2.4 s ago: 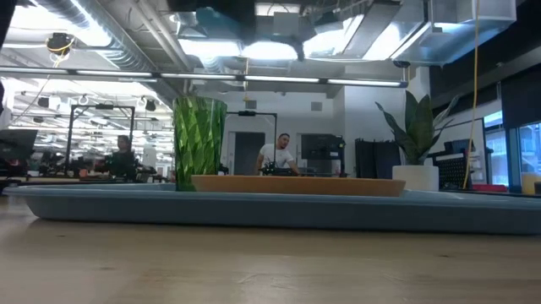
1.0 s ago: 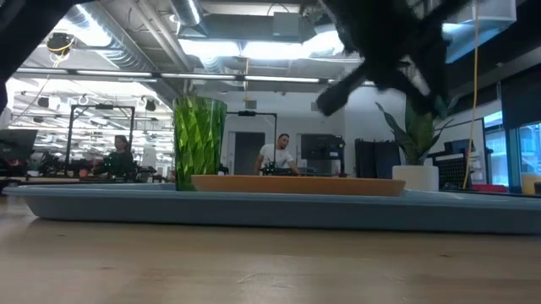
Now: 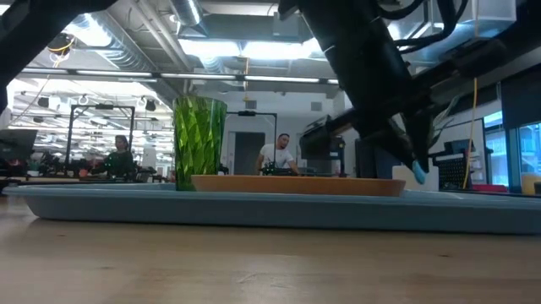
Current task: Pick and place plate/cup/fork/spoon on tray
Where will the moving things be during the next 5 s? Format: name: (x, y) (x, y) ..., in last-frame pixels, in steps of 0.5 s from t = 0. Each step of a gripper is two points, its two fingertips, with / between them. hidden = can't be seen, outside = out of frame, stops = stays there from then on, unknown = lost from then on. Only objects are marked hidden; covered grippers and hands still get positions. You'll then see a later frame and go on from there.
teal-handled spoon: (416, 171) (409, 178) (403, 186) (398, 193) (399, 197) (400, 201) stops
orange plate: (298, 186) (291, 186) (283, 186) (276, 186) stops
robot's left gripper: (425, 170)/(425, 170) (403, 181)/(403, 181) (417, 177)/(417, 177) (409, 204)/(409, 204) (406, 211)/(408, 210) (413, 210)/(421, 208) (416, 210)/(427, 207) (415, 191)/(426, 187) (396, 57)/(405, 51) outside outside
robot's right gripper: outside outside outside outside outside outside outside outside outside (476, 62)/(461, 61) (443, 160)/(433, 153)

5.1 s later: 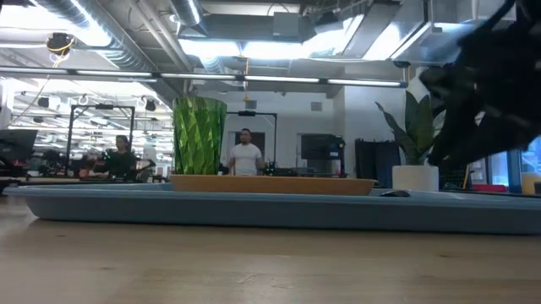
teal-handled spoon: (401, 202) (401, 202) (401, 202) (401, 202) (396, 202) (372, 200) (365, 200) (364, 200) (363, 200) (358, 200) (355, 199)
orange plate: (272, 186) (272, 186) (272, 186) (272, 186) (272, 186) (255, 185) (252, 185) (252, 185) (251, 185) (248, 185) (246, 185)
green textured cup: (200, 149) (200, 149) (200, 149) (200, 149) (200, 149) (192, 151) (190, 151) stops
light blue tray: (282, 209) (282, 209) (282, 209) (282, 209) (282, 209) (265, 207) (261, 207) (260, 207) (259, 207) (256, 206) (254, 206)
robot's right gripper: (439, 170)/(429, 164) (418, 192)/(411, 185) (415, 195)/(407, 188) (415, 195)/(406, 188) (416, 207)/(408, 200) (400, 200)/(394, 193) (383, 185)/(377, 178) (372, 178)/(367, 173) (374, 194)/(368, 189) (370, 196)/(364, 191) (358, 187)/(353, 181)

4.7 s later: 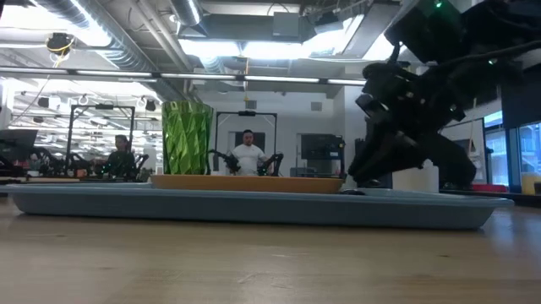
robot's right gripper: (356, 180)/(352, 174) (358, 190)/(353, 185) (359, 192)/(353, 187) (360, 200)/(355, 194) (357, 197)/(356, 196) (352, 185)/(351, 184) (350, 177)/(349, 176) (340, 178)/(339, 177) (349, 182)/(349, 182) (341, 182)/(341, 182) (332, 174)/(332, 174)

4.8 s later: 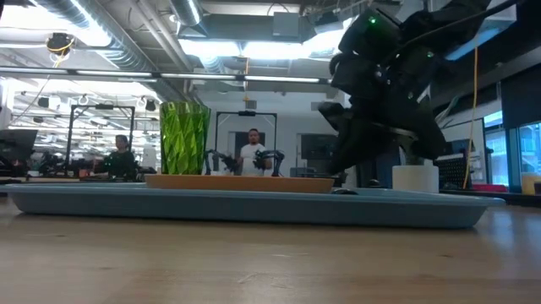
orange plate: (239, 184) (239, 184) (216, 183) (210, 183) stops
robot's right gripper: (330, 173)/(330, 173) (347, 186)/(347, 186) (319, 186)/(319, 186) (337, 188)/(336, 188) (341, 178)/(330, 176) (342, 178)/(328, 175) (346, 201)/(332, 198) (337, 200)/(324, 197) (333, 193)/(321, 190) (340, 206)/(331, 204) (336, 204)/(333, 204)

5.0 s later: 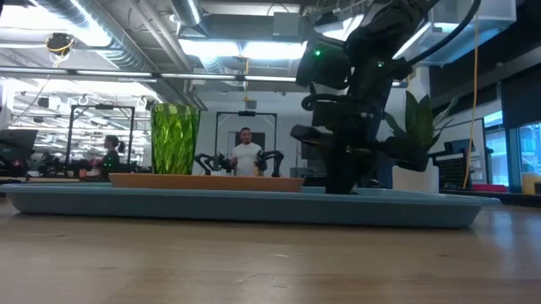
teal-handled spoon: (338, 198) (325, 193) (316, 185) (309, 179) (304, 176) (299, 173) (304, 129) (307, 81) (308, 63) stops
orange plate: (206, 183) (203, 183) (201, 182) (197, 182) (192, 182) (186, 182) stops
robot's left gripper: outside outside outside outside outside outside outside outside outside (299, 20)/(302, 16) (289, 40)/(292, 37)
robot's right gripper: (336, 204)/(333, 204) (333, 193)/(331, 192) (340, 187)/(337, 186) (325, 165)/(323, 163) (346, 184)/(345, 182) (330, 173)/(328, 171) (329, 137)/(328, 135) (329, 87)/(328, 85) (327, 70)/(326, 68) stops

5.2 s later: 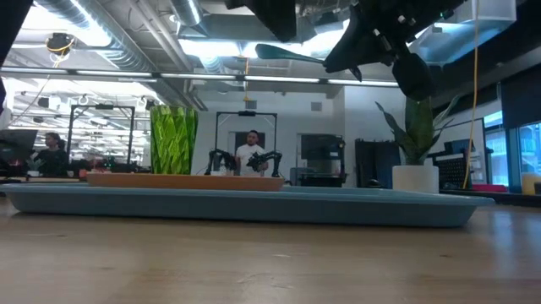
teal-handled spoon: (308, 60) (308, 62) (307, 64) (310, 60) (316, 45) (307, 50) (288, 72) (269, 95) (288, 118) (292, 154) (280, 170)
robot's left gripper: (288, 41)/(292, 38) (283, 60)/(287, 57) (285, 69)/(287, 68) (289, 68)/(289, 68) (284, 65)/(284, 65) (278, 55)/(278, 55) (277, 59)/(277, 59) (247, 101)/(247, 101) (276, 127)/(276, 127) (291, 162)/(291, 162) (282, 189)/(282, 189)
robot's right gripper: (327, 70)/(326, 68) (327, 70)/(326, 68) (327, 69)/(326, 67) (327, 72)/(324, 66) (338, 42)/(335, 34) (353, 16)/(350, 8) outside outside outside outside outside

